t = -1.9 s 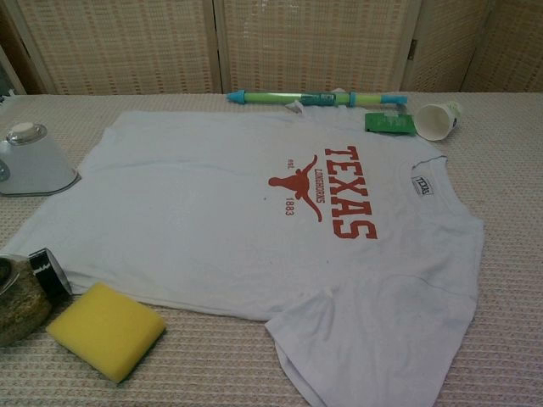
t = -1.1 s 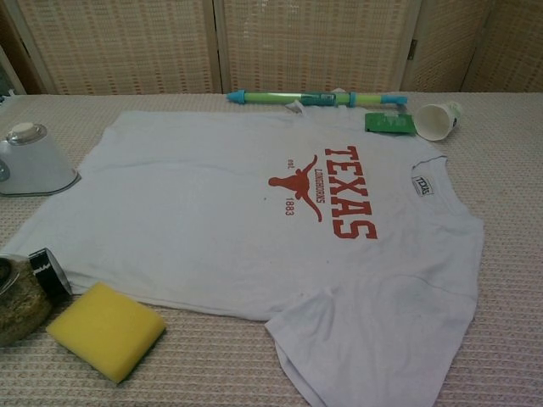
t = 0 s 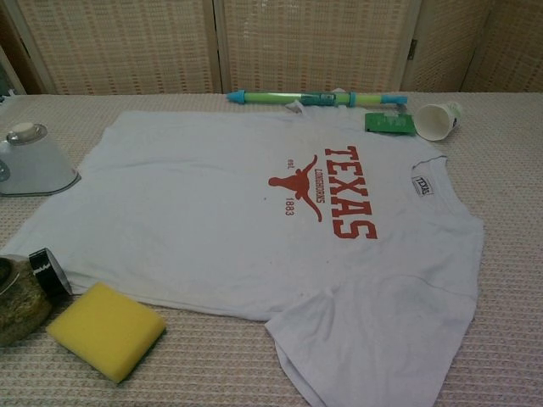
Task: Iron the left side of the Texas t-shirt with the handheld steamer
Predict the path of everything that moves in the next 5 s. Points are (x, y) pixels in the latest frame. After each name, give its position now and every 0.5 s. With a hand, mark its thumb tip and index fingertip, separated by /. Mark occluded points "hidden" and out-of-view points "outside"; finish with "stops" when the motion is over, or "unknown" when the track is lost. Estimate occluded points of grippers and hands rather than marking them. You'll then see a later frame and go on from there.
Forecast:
white handheld steamer: (24, 162) (24, 162) (25, 163) (33, 159) (71, 144) (133, 149) (188, 172) (170, 173) (89, 142) (167, 155) (161, 151)
left robot hand: outside outside (1, 172)/(3, 141) (10, 168)/(14, 136) (50, 154)/(54, 115) (112, 154)/(125, 118) (167, 170)/(185, 140) (150, 172)/(165, 143) (72, 148)/(80, 117) (150, 155)/(159, 127) (144, 153)/(150, 123)
right robot hand: outside outside outside outside outside (457, 242)/(384, 225) (444, 260)/(373, 246) (444, 267)/(375, 254) (442, 270)/(374, 257) (451, 267)/(381, 253) (453, 266)/(383, 251)

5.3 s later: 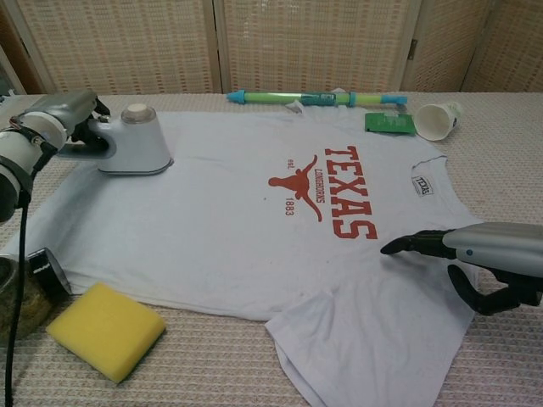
white handheld steamer: (125, 142) (94, 134) (162, 168) (159, 184) (92, 166) (83, 153) (165, 181) (161, 189) (90, 178) (14, 143) (9, 152)
left robot hand: (108, 147)/(109, 114) (78, 142)/(81, 111) (142, 173)/(154, 141) (140, 186)/(154, 156) (73, 170)/(87, 140) (62, 161)/(71, 127) (144, 183)/(158, 152) (139, 189)/(154, 159) (70, 180)/(86, 151) outside outside
right robot hand: (451, 266)/(382, 251) (453, 264)/(383, 249) (457, 264)/(387, 248) (456, 267)/(386, 250) (452, 268)/(381, 252) (456, 268)/(385, 252) (466, 267)/(393, 250) (464, 266)/(392, 250) (457, 265)/(386, 249) (464, 258)/(390, 240) (464, 255)/(390, 237)

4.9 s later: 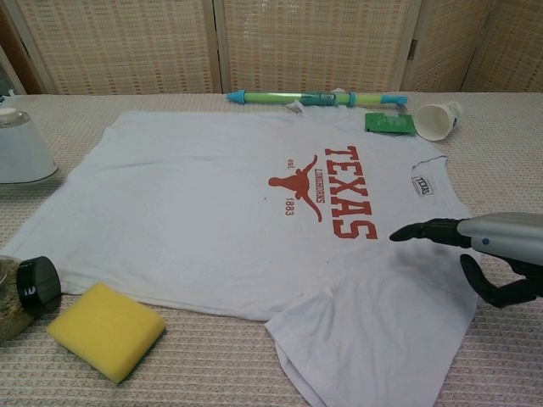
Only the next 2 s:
white handheld steamer: (7, 148) (19, 167) stops
right robot hand: (464, 256)/(390, 237) (466, 253)/(391, 235) (469, 250)/(395, 232) (501, 248)/(439, 173) outside

